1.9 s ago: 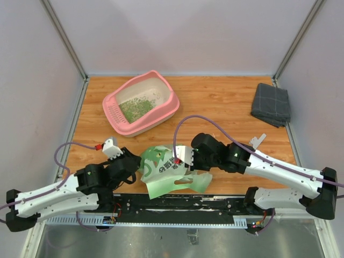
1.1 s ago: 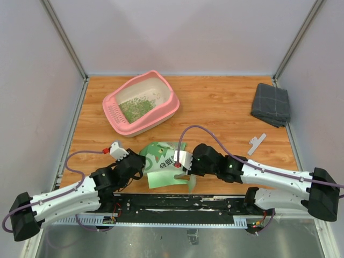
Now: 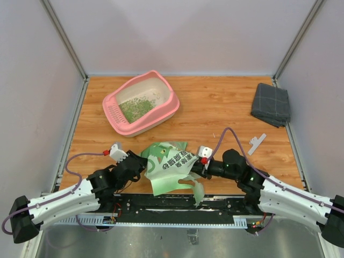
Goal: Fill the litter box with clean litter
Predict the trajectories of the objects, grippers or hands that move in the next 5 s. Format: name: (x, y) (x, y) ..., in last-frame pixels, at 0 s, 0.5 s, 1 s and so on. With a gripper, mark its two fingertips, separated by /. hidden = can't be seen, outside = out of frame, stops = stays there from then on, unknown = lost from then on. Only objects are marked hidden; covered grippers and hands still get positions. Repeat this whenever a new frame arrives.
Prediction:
grey metal scoop: hidden (184, 164) (191, 164) (194, 164) (195, 164) (196, 165) (197, 165) (197, 164) (199, 164) (200, 164) (196, 165)
robot's left gripper: (143, 162)/(147, 159) (140, 155)/(146, 151) (135, 143)/(143, 140) (158, 143)/(164, 147) (188, 156)/(191, 166) (197, 157)/(200, 166) (198, 162)/(200, 172) (197, 170)/(198, 172) (197, 169)/(197, 169) (196, 168)/(196, 168) (193, 169)/(193, 169)
robot's right gripper: (189, 168)/(190, 165) (194, 169)/(195, 166) (202, 167)/(203, 164) (207, 167)/(209, 164) (205, 166)/(206, 163) (208, 168)/(210, 165) (209, 168)/(211, 165) (209, 168)/(210, 165) (218, 158)/(224, 147) (215, 157)/(222, 147) (206, 163)/(212, 154)

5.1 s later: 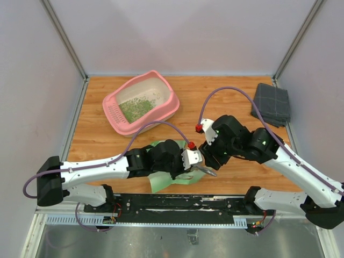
grey metal scoop: (195, 166) (196, 164) (196, 163) (193, 160) (192, 159) (193, 161) (196, 162) (192, 161) hidden hidden hidden
robot's left gripper: (191, 170)/(191, 170) (191, 168)/(191, 168) (193, 167)/(193, 167) (193, 166)/(193, 166) (192, 165)/(192, 165) (180, 154)/(186, 162) (157, 153)/(163, 162) (153, 154)/(164, 158) (138, 145)/(147, 142) (145, 151)/(150, 149) (144, 149)/(150, 147)
robot's right gripper: (205, 165)/(212, 156) (211, 163)/(220, 152) (213, 168)/(216, 153) (202, 168)/(206, 157) (200, 163)/(201, 160) (202, 163)/(202, 159) (208, 166)/(209, 162) (205, 162)/(205, 158) (198, 157)/(198, 153) (189, 161)/(189, 158) (185, 164)/(185, 161)

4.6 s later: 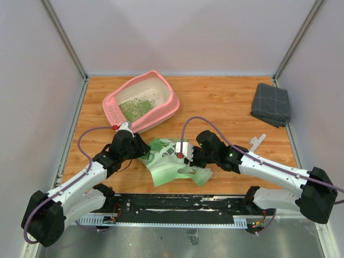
grey metal scoop: hidden hidden (185, 160) (192, 162) (200, 163) (202, 164) (202, 164) (204, 164) (211, 165) (218, 170) (221, 173)
robot's left gripper: (145, 150)/(150, 148) (144, 150)/(151, 148) (141, 153)/(149, 151) (139, 145)/(149, 143) (138, 126)/(147, 126) (183, 150)/(186, 159) (200, 162)/(201, 173) (205, 173)/(205, 173) (212, 172)/(212, 172) (214, 177)/(214, 177) (216, 179)/(216, 179)
robot's right gripper: (187, 163)/(187, 160) (186, 165)/(187, 161) (194, 161)/(195, 157) (204, 164)/(205, 161) (214, 165)/(215, 162) (213, 166)/(215, 162) (213, 166)/(215, 163) (213, 166)/(215, 163) (230, 160)/(237, 150) (256, 156)/(265, 148) (259, 155)/(267, 147)

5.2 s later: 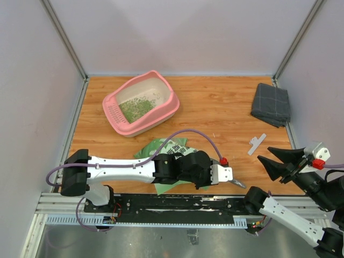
grey metal scoop: (221, 174) (223, 175) (221, 173) (216, 168) (205, 159) (197, 153) (194, 152) (193, 152) (190, 153) (184, 149) (174, 133)
robot's left gripper: (216, 180)/(216, 180) (219, 182)/(219, 182) (222, 184)/(222, 184) (215, 179)/(215, 179) (203, 168)/(203, 168) (199, 164)/(199, 164) (198, 163)/(198, 163) (195, 158)/(196, 162) (193, 155)/(195, 163) (181, 140)/(189, 159) (151, 133)/(166, 153)
robot's right gripper: (258, 154)/(267, 146) (256, 153)/(264, 147) (252, 161)/(260, 156) (239, 169)/(247, 163) (216, 167)/(224, 158) (207, 167)/(214, 158) (205, 164)/(207, 161) (203, 164)/(204, 161) (200, 164)/(202, 161) (196, 163)/(198, 160) (184, 139)/(186, 136)

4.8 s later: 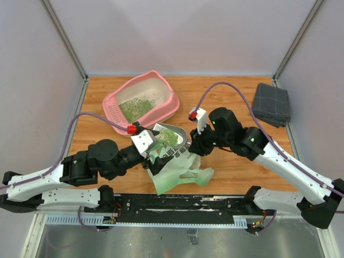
grey metal scoop: (175, 138) (171, 122) (167, 106) (162, 93) (153, 96) (145, 99) (153, 105) (174, 115) (195, 124) (212, 132) (220, 132)
robot's left gripper: (160, 133)/(174, 155) (136, 136)/(153, 152) (127, 138)/(143, 153) (118, 136)/(132, 151) (117, 136)/(131, 150) (112, 135)/(124, 149) (114, 134)/(129, 148) (132, 138)/(149, 150) (151, 143)/(167, 157) (157, 146)/(173, 159) (162, 146)/(177, 160)
robot's right gripper: (189, 150)/(191, 147) (176, 120)/(178, 118) (174, 104)/(176, 102) (178, 97)/(179, 94) (167, 93)/(167, 89) (165, 85)/(164, 82) (167, 92)/(167, 88) (191, 110)/(193, 106) (208, 135)/(211, 133) (222, 152)/(225, 151) (223, 153)/(227, 153)

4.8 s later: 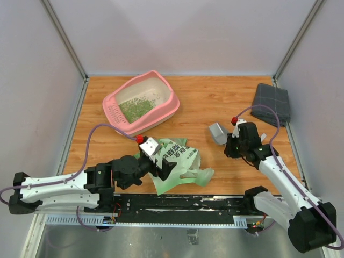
pink litter box: (141, 103) (141, 103) (141, 103) (140, 103) (138, 103) (130, 114) stops
grey metal scoop: (221, 136) (219, 127) (217, 120) (217, 121) stops
robot's left gripper: (162, 148)/(177, 161) (160, 140)/(176, 152) (154, 127)/(170, 137) (147, 105)/(162, 112) (158, 106)/(160, 107) (156, 111)/(158, 112) (151, 111)/(158, 112) (160, 102)/(170, 108) (175, 130)/(182, 139) (171, 143)/(181, 157) (153, 129)/(166, 138)
robot's right gripper: (225, 152)/(228, 151) (221, 148)/(224, 148) (220, 132)/(223, 132) (218, 133)/(230, 133) (222, 129)/(237, 128) (223, 139)/(238, 138) (237, 136)/(256, 141) (240, 142)/(259, 145) (227, 151)/(242, 147) (213, 161)/(225, 152) (192, 165)/(200, 148)

